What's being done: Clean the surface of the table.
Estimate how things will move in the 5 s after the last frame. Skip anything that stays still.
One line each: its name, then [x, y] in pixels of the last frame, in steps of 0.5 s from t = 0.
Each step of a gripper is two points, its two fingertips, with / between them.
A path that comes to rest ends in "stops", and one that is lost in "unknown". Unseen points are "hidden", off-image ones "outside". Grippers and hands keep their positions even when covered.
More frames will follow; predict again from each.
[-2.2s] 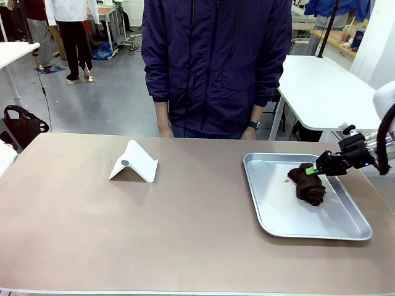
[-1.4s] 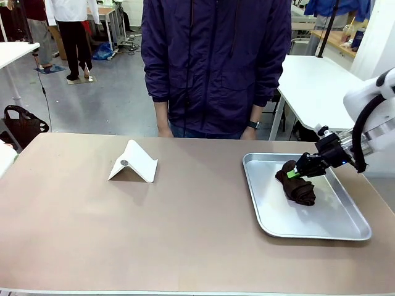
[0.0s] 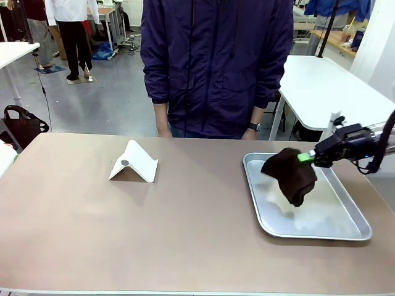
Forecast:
dark brown cloth: [291, 175] [331, 168] [362, 162] [361, 163] [361, 164] [361, 164] [354, 162] [306, 152] [249, 148] [219, 171] [212, 180]
pink lint roller with black handle: [1, 154] [1, 154] [1, 154] [1, 154] [1, 154] [1, 154] [2, 154] [27, 147] [85, 123] [121, 133] [136, 142]
robot's left gripper: outside outside outside outside outside outside outside outside [70, 106]/[69, 114] [110, 118]/[105, 122] [127, 128]/[122, 132]
robot's right gripper: [298, 163]/[299, 160] [355, 140]/[358, 137] [375, 148]/[378, 145] [373, 149]/[376, 146] [373, 149]/[376, 146] [373, 149]/[376, 146] [369, 149]/[373, 146] [309, 133]/[310, 130] [249, 133]/[249, 130] [214, 161]/[213, 158] [215, 169]/[214, 167]

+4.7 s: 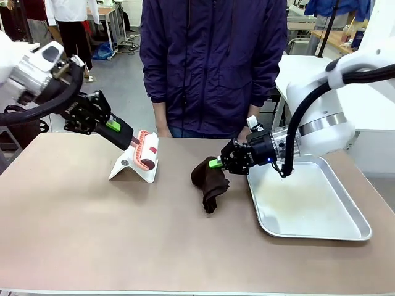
pink lint roller with black handle: [131, 141] [138, 142] [138, 143] [138, 145] [140, 153] stops
robot's left gripper: [119, 129]/[114, 133] [130, 129]/[125, 132] [131, 131]/[125, 134] [131, 131]/[125, 134] [133, 140]/[128, 143] [135, 141]/[129, 143] [135, 141]/[129, 144] [135, 142]/[128, 145] [137, 139]/[120, 147] [139, 130]/[114, 143] [133, 123]/[109, 137]
robot's right gripper: [211, 168]/[210, 166] [218, 165]/[217, 163] [221, 164]/[219, 162] [221, 165]/[219, 163] [213, 175]/[212, 173] [212, 176]/[210, 174] [212, 176]/[210, 174] [212, 177]/[210, 174] [216, 179]/[209, 171] [219, 184]/[207, 168] [221, 181]/[207, 164]

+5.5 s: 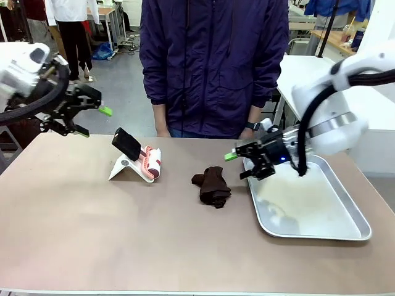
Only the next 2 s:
robot's left gripper: [109, 116]/[89, 135] [60, 123]/[57, 148] [45, 142]/[52, 162] [42, 135]/[48, 157] [43, 136]/[49, 158]
robot's right gripper: [241, 177]/[229, 158] [275, 173]/[278, 148] [287, 178]/[297, 152] stops

